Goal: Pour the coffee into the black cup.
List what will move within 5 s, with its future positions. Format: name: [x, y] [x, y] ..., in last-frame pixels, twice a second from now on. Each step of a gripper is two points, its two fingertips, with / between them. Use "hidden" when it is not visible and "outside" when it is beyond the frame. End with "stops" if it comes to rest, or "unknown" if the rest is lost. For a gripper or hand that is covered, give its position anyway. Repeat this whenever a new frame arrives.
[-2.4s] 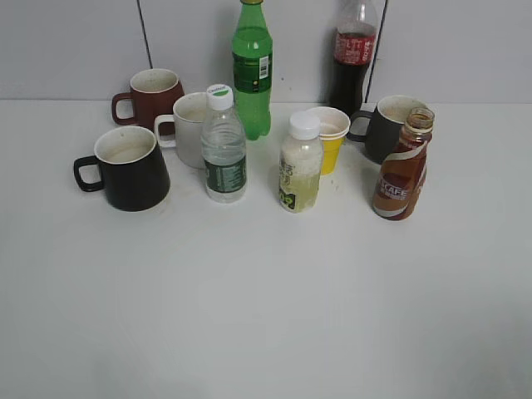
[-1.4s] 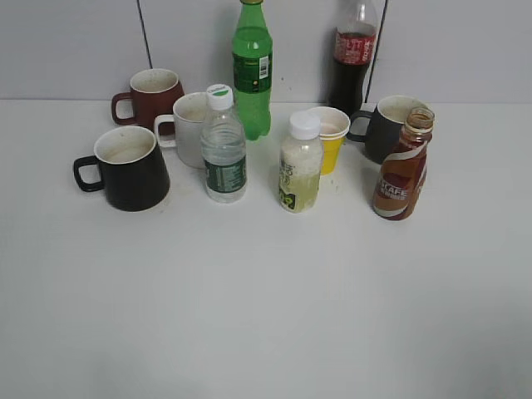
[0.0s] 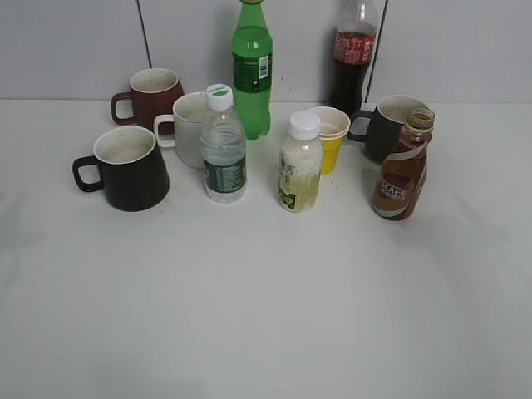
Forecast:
black mug with white interior: [127, 168] [127, 168] [127, 168] [127, 168] [130, 166] [125, 166] [126, 170] [155, 178] [209, 205] [237, 216] [251, 188]
brown Nescafe coffee bottle: [402, 166] [402, 166] [402, 166] [402, 166] [402, 166] [403, 166] [404, 165] [405, 164] [400, 158] [386, 80] [342, 60]
robot's left gripper: outside [34, 171]/[52, 174] [58, 185]/[81, 189] [74, 165]/[96, 169] [89, 155]/[108, 158] [98, 151]/[101, 152] [87, 139]/[90, 140] [115, 142]/[118, 143] [189, 166]/[192, 167] [220, 169]/[223, 171] [232, 143]/[235, 145]
robot's right gripper: outside [457, 140]/[504, 129] [445, 162]/[490, 151] [445, 151]/[490, 140] [447, 150]/[492, 139] [415, 194]/[461, 183] [385, 190]/[425, 180] [375, 176]/[408, 169] [369, 174]/[401, 164] [354, 93]/[386, 61] [310, 79]/[329, 33]

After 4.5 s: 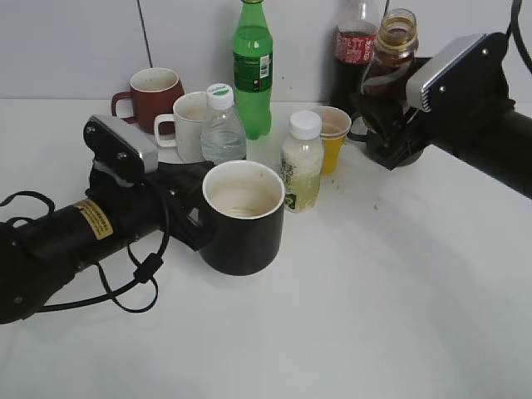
black mug with white interior: [237, 217] [251, 188] [262, 189] [274, 189] [278, 190] [279, 191] [280, 195] [274, 195] [268, 196] [236, 190] [179, 177]
brown Nescafe coffee bottle: [388, 81] [342, 60] [340, 67] [338, 75] [335, 80] [332, 82] [331, 81] [338, 66] [345, 51] [363, 64] [391, 105]
robot's left gripper: [219, 170]/[222, 172] [232, 144]/[234, 145] [255, 137]/[257, 140] [266, 136]/[268, 139] [265, 140]/[267, 142] [265, 140]/[267, 142] [267, 142]/[269, 144] [267, 142]/[269, 144] [267, 142]/[269, 145] [189, 153]/[192, 154] [90, 151]/[93, 152]
robot's right gripper: [356, 95]/[389, 64] [311, 78]/[331, 32] [308, 96]/[320, 48] [311, 97]/[317, 48] [313, 96]/[315, 48] [314, 96]/[314, 48] [315, 95]/[314, 48] [315, 93]/[316, 45] [318, 78]/[334, 31] [339, 46]/[374, 20] [382, 120]/[419, 113]

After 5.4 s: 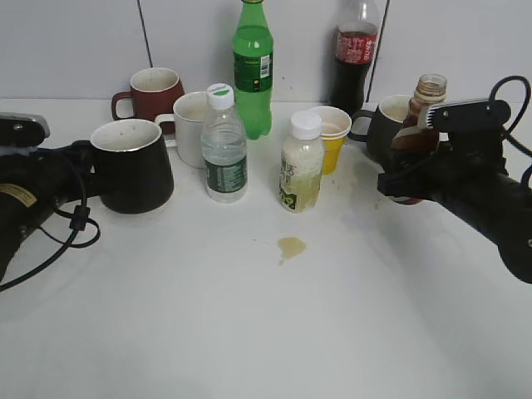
black mug with white interior: [129, 165] [142, 173] [143, 179] stops
brown Nescafe coffee bottle: [416, 141] [413, 152] [410, 160] [404, 167] [399, 170] stops
robot's left gripper: [93, 147]/[96, 147] [112, 158]/[115, 159] [102, 169]/[118, 170] [83, 185]/[104, 187] [43, 181]/[67, 181] outside outside stops
robot's right gripper: [386, 154]/[423, 148] [385, 163]/[421, 157] [383, 172]/[419, 166] [370, 187]/[413, 182] [390, 202]/[438, 197] [506, 247]/outside outside outside stops

